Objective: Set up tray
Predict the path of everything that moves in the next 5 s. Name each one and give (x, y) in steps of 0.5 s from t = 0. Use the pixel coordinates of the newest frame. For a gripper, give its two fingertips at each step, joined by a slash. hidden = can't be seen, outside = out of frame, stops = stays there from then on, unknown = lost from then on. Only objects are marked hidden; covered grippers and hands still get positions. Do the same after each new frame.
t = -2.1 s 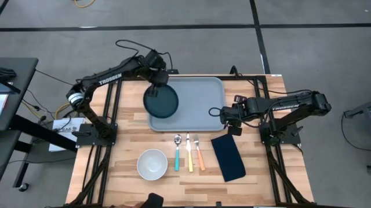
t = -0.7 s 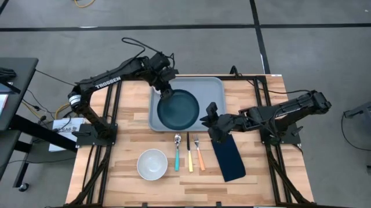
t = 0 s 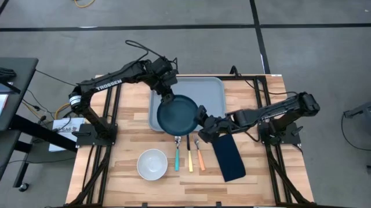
dark teal plate: (179, 115) (180, 112) (183, 110) (185, 109) (187, 109) (188, 109) (188, 109) (187, 108) (184, 105) (178, 103) (174, 101)
robot's left gripper: (176, 98)/(176, 98) (176, 97)/(176, 99) (168, 94)/(167, 100) (163, 101)/(161, 108) (172, 113)/(170, 118) (174, 113)/(171, 118) (172, 116)/(172, 116) (171, 116)/(171, 116) (165, 114)/(165, 114) (161, 112)/(161, 112) (163, 114)/(163, 114)
robot's right gripper: (195, 120)/(194, 119) (196, 120)/(196, 120) (200, 119)/(200, 119) (204, 116)/(204, 116) (203, 118)/(203, 118) (203, 119)/(203, 118) (203, 118)/(202, 117) (203, 119)/(201, 115) (206, 120)/(203, 113) (214, 116)/(212, 109) (222, 117)/(221, 109)

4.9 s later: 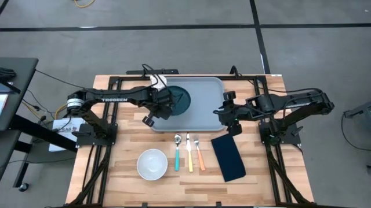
dark teal plate: (174, 101) (173, 105) (173, 107) stops
robot's left gripper: (162, 113)/(162, 113) (161, 119)/(161, 119) (161, 120)/(161, 120) (161, 121)/(161, 121) (161, 120)/(160, 122) (157, 123)/(155, 126) (153, 140)/(152, 143) (157, 146)/(156, 149) (156, 149)/(155, 152) (155, 150)/(154, 152) (156, 152)/(156, 152)

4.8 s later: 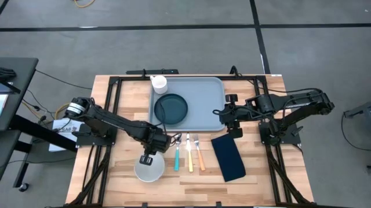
white bowl: (150, 166) (155, 156) (161, 128) (163, 113) (164, 111) (165, 109) (166, 108) (168, 107) stops
robot's left gripper: (155, 152)/(155, 152) (161, 144)/(161, 144) (166, 112)/(166, 112) (169, 102)/(169, 102) (171, 99)/(171, 99) (172, 98)/(172, 98) (175, 99)/(175, 99) (177, 97)/(177, 97) (177, 97)/(177, 97) (178, 96)/(176, 98) (177, 94)/(175, 96)

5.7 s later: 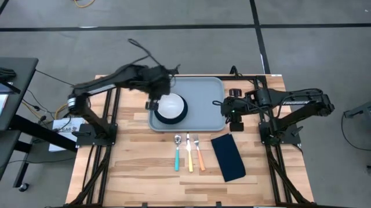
navy folded napkin: (228, 158) (228, 158) (228, 158) (228, 158) (228, 158) (228, 158) (228, 158) (225, 154) (220, 140) (215, 92) (204, 78)
robot's left gripper: (163, 91)/(162, 94) (161, 123)/(161, 126) (167, 126)/(166, 129) (167, 126)/(167, 129) (167, 126)/(166, 130) (166, 128)/(166, 131) (166, 128)/(166, 131) (165, 133)/(164, 136) (164, 136)/(162, 140) (163, 132)/(162, 135) (163, 132)/(162, 135)
robot's right gripper: (226, 116)/(226, 109) (233, 135)/(230, 128) (229, 160)/(227, 153) (233, 174)/(231, 167) (233, 180)/(232, 172) (231, 183)/(230, 176) (229, 176)/(229, 175) (235, 162)/(235, 162) (219, 128)/(219, 128) (224, 80)/(224, 80) (210, 68)/(210, 68)

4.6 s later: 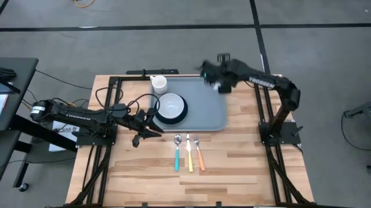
navy folded napkin: (214, 80) (202, 78) (199, 89) (199, 93) (200, 96) (201, 95) (203, 98) (202, 102) stops
robot's right gripper: (223, 71)/(223, 71) (210, 75)/(210, 75) (203, 91)/(203, 91) (203, 102)/(203, 102) (203, 105)/(203, 105) (202, 107)/(202, 107) (201, 111)/(201, 111) (199, 115)/(199, 115) (199, 116)/(199, 114) (199, 120)/(199, 113) (200, 120)/(200, 112)

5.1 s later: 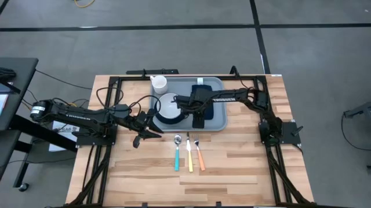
robot's left gripper: (163, 133)/(162, 136) (163, 133)/(162, 137) (163, 134)/(161, 137) (163, 134)/(162, 137) (159, 141)/(157, 144) (158, 127)/(157, 130) (149, 129)/(148, 132) stops
robot's right gripper: (199, 119)/(200, 111) (202, 112)/(204, 104) (212, 119)/(216, 111) (193, 137)/(197, 131) (195, 145)/(200, 140) (196, 149)/(202, 144) (199, 151)/(205, 147) (193, 154)/(200, 149) (197, 152)/(204, 147) stops

